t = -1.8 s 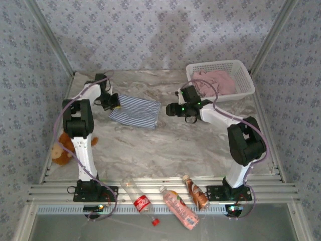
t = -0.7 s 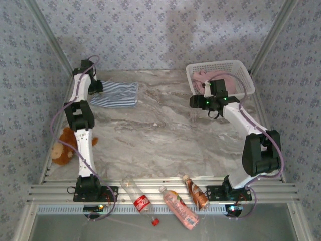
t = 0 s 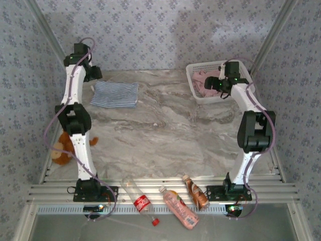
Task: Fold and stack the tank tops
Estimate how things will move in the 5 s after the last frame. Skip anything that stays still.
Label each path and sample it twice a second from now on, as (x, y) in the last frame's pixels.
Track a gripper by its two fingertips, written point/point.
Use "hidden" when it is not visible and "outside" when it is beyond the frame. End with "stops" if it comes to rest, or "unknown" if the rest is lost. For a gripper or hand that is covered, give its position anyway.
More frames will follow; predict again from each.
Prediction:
pink tank top: (214, 83) (214, 83) (204, 80) (194, 76) (178, 80) (148, 125) (153, 143) (154, 147) (154, 145) (156, 143) (157, 141)
clear cola bottle with red label: (139, 200) (139, 200) (139, 200) (139, 200) (139, 200) (139, 200) (144, 195) (145, 193) stops
robot's left gripper: (88, 80)/(98, 77) (116, 101)/(127, 96) (133, 107)/(143, 101) (130, 94)/(140, 88) (118, 96)/(129, 90) (112, 104)/(123, 98) (123, 129)/(135, 124) (134, 133)/(145, 130) (145, 127)/(154, 126) (146, 130)/(149, 130) (144, 115)/(144, 115)
robot's right gripper: (208, 84)/(221, 86) (208, 87)/(220, 91) (210, 88)/(211, 89) (208, 47)/(209, 47) (173, 52)/(174, 52) (161, 75)/(162, 74) (170, 105)/(171, 105) (174, 103)/(178, 103) (182, 118)/(190, 117) (183, 124)/(190, 124) (189, 114)/(189, 114)

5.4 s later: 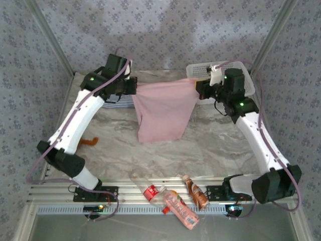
pink tank top: (164, 108) (160, 103) (160, 110) (160, 119) (161, 128) (161, 130) (161, 130) (161, 130) (162, 128) (167, 125) (171, 123)
robot's left gripper: (133, 86)/(133, 86) (115, 82)/(115, 82) (131, 104)/(131, 104) (130, 102)/(132, 102) (124, 120)/(132, 118) (129, 144)/(138, 142) (132, 147)/(141, 145) (135, 152)/(142, 151) (141, 147)/(141, 147) (158, 131)/(159, 131) (177, 134)/(180, 134)
robot's right gripper: (196, 83)/(196, 82) (196, 71)/(197, 70) (177, 83)/(177, 83) (172, 93)/(175, 92) (188, 119)/(195, 117) (194, 136)/(200, 135) (195, 141)/(198, 140) (196, 138)/(196, 138) (196, 137)/(196, 137) (198, 139)/(198, 139) (199, 141)/(199, 141)

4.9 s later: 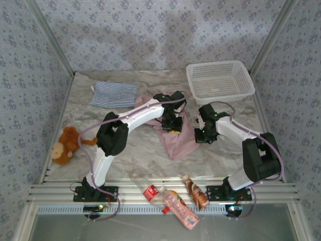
pink tank top: (171, 123) (171, 123) (171, 123) (171, 123) (170, 121) (168, 117) (163, 106) (165, 93) (170, 105) (168, 109) (169, 116)
robot's left gripper: (176, 132)/(178, 132) (172, 135)/(181, 135) (162, 135)/(170, 137) (166, 139)/(172, 141) (172, 138)/(173, 138) (164, 123)/(164, 123) (136, 99)/(136, 99) (114, 71)/(114, 71) (127, 106)/(127, 106) (123, 114)/(123, 114) (135, 150)/(136, 149)
robot's right gripper: (199, 141)/(199, 141) (200, 142)/(200, 142) (199, 142)/(200, 142) (200, 142)/(200, 142) (200, 142)/(200, 142) (203, 137)/(203, 137) (204, 108)/(205, 108) (205, 67)/(205, 67) (193, 74)/(194, 74) (189, 85)/(189, 85) (191, 127)/(191, 127)

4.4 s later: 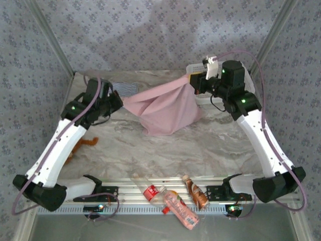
pink tank top: (168, 107) (169, 115) (170, 122) (171, 130) (171, 130) (171, 130) (170, 130) (170, 130) (166, 106) (159, 84) (157, 75)
robot's left gripper: (119, 102)/(119, 102) (135, 147)/(135, 147) (130, 154)/(138, 150) (134, 152)/(141, 151) (135, 152)/(141, 151) (137, 152)/(140, 152) (136, 151)/(137, 151) (135, 147)/(135, 147) (119, 99)/(119, 99) (102, 56)/(102, 56) (94, 25)/(94, 25)
robot's right gripper: (189, 76)/(190, 76) (190, 123)/(190, 123) (192, 135)/(193, 135) (195, 135)/(196, 135) (196, 135)/(197, 135) (197, 136)/(197, 136) (197, 136)/(198, 136) (198, 135)/(199, 135) (212, 102)/(212, 102) (208, 48)/(208, 48) (206, 20)/(207, 20)

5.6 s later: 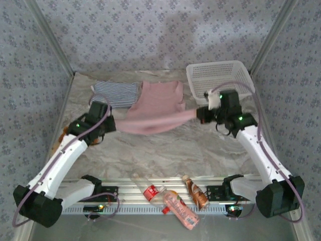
pink tank top: (159, 109) (158, 125) (157, 130) (156, 132) (155, 134) (154, 135) (152, 135) (151, 135) (150, 135) (150, 133) (150, 132)
robot's left gripper: (108, 123)/(108, 123) (111, 156)/(111, 156) (111, 160)/(111, 160) (105, 164)/(109, 162) (110, 152)/(117, 148) (120, 145)/(127, 143) (118, 142)/(125, 141) (116, 135)/(123, 134) (118, 135)/(126, 133) (118, 141)/(126, 140) (118, 140)/(126, 139)
robot's right gripper: (196, 111)/(197, 111) (195, 151)/(195, 151) (192, 161)/(193, 161) (191, 164)/(197, 162) (181, 134)/(188, 134) (173, 124)/(180, 124) (173, 126)/(179, 127) (173, 133)/(180, 134) (178, 120)/(186, 120) (176, 122)/(183, 122) (173, 114)/(180, 113)

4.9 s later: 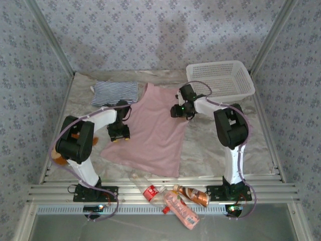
robot's left gripper: (118, 141)/(125, 139) (120, 135)/(128, 133) (138, 132)/(147, 132) (172, 147)/(180, 148) (178, 156)/(185, 158) (175, 162)/(180, 164) (177, 164)/(177, 164) (180, 162)/(180, 162) (169, 156)/(169, 156) (160, 156)/(160, 156) (155, 158)/(155, 158)
robot's right gripper: (173, 115)/(180, 114) (173, 109)/(180, 109) (186, 108)/(195, 109) (185, 114)/(192, 114) (183, 113)/(189, 113) (185, 118)/(191, 117) (187, 118)/(190, 118) (188, 113)/(189, 113) (179, 107)/(179, 107) (172, 109)/(172, 109) (165, 111)/(166, 111)

